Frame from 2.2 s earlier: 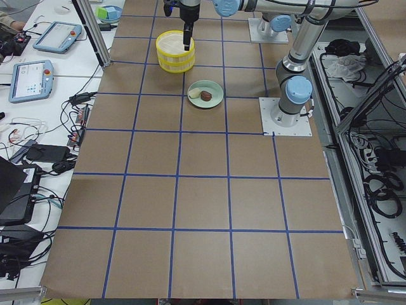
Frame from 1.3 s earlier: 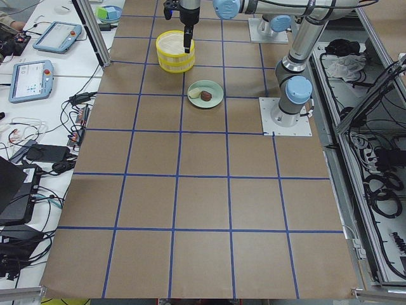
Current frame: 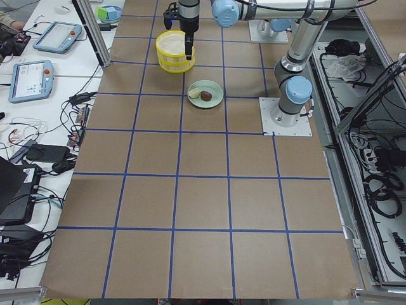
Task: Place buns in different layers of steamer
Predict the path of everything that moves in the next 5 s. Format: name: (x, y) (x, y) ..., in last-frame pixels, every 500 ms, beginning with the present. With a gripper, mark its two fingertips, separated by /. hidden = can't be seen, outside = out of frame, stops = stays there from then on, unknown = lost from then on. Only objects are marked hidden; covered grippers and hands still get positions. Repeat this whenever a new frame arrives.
pale cream bun: (194, 93) (194, 93) (194, 93) (194, 93) (194, 93) (194, 93) (192, 91) (187, 84) (179, 70) (169, 56) (167, 55)
yellow steamer layer with white liner: (175, 46) (175, 46) (175, 46) (175, 46) (174, 46) (174, 46) (176, 39) (185, 20) (195, 6) (202, 1) (203, 0)
robot's left gripper: (189, 60)/(190, 47) (192, 72)/(192, 59) (194, 80)/(191, 67) (197, 87)/(193, 74) (197, 93)/(193, 81) (197, 97)/(193, 85) (197, 97)/(194, 89) (193, 92)/(193, 89) (178, 71)/(178, 69) (168, 53)/(168, 51) (167, 48)/(167, 47)
robot's right gripper: outside outside outside (177, 22)/(180, 13) (176, 35)/(179, 28) (176, 36)/(177, 33) (178, 33)/(178, 32) (186, 15)/(186, 14) outside outside outside

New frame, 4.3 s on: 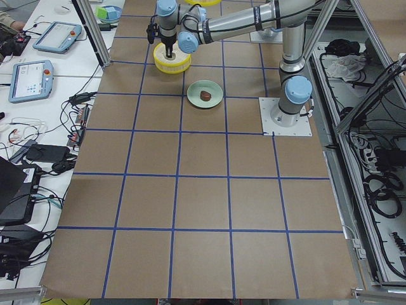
yellow steamer layer with white liner: (202, 1) (203, 0) (203, 0) (203, 0) (199, 1) (194, 1) (187, 15) (179, 30) (173, 43) stops
robot's left gripper: (170, 57)/(170, 56) (166, 49)/(166, 48) (167, 49)/(167, 48) (169, 53)/(170, 41) (168, 52)/(169, 37) (167, 57)/(168, 43) (168, 68)/(171, 55) (178, 80)/(183, 67) (195, 86)/(200, 73) (205, 92)/(210, 79) (204, 97)/(209, 84)
robot's right gripper: outside outside outside outside outside outside outside (179, 22)/(179, 21) (176, 32)/(176, 31) stops

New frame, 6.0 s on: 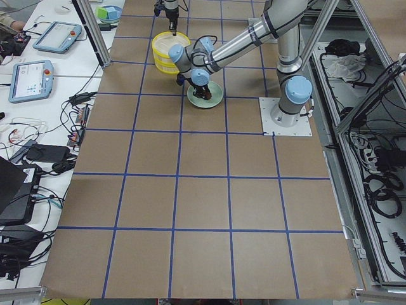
brown bun: (206, 96) (197, 90) (189, 84) (181, 76) (180, 71) (180, 66) (180, 62) (181, 59) (182, 57) (181, 51) (178, 44)
yellow steamer layer with white liner: (171, 47) (175, 48) (178, 49) stops
yellow steamer base layer: (173, 58) (176, 59) (180, 60) stops
robot's left gripper: (206, 100)/(209, 92) (201, 95)/(202, 92) (190, 85)/(190, 83) (181, 77)/(182, 76) (178, 71)/(179, 69) (179, 64)/(180, 63) (180, 62)/(181, 61) (181, 61)/(182, 60) (183, 59)/(184, 58) (180, 52)/(181, 51) (175, 42)/(175, 41)
robot's right gripper: (175, 36)/(175, 35) (177, 37)/(177, 36) (182, 35)/(182, 34) (184, 33)/(184, 32) (181, 35)/(181, 34) (182, 35)/(182, 34) (182, 36)/(182, 34) (182, 24)/(184, 15) outside outside outside

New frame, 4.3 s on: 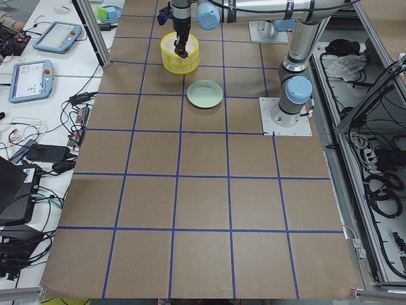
brown bun: (181, 53) (179, 46) (177, 39) (176, 35) (179, 39) (182, 44) (185, 48) stops
robot's left gripper: (182, 55)/(183, 54) (176, 45)/(176, 43) (176, 37)/(176, 36) (177, 37)/(177, 35) (178, 38)/(178, 36) (177, 41)/(176, 29) (176, 40)/(176, 26) (177, 45)/(180, 31) (182, 53)/(185, 41) (189, 58)/(191, 45) (191, 50)/(193, 37)

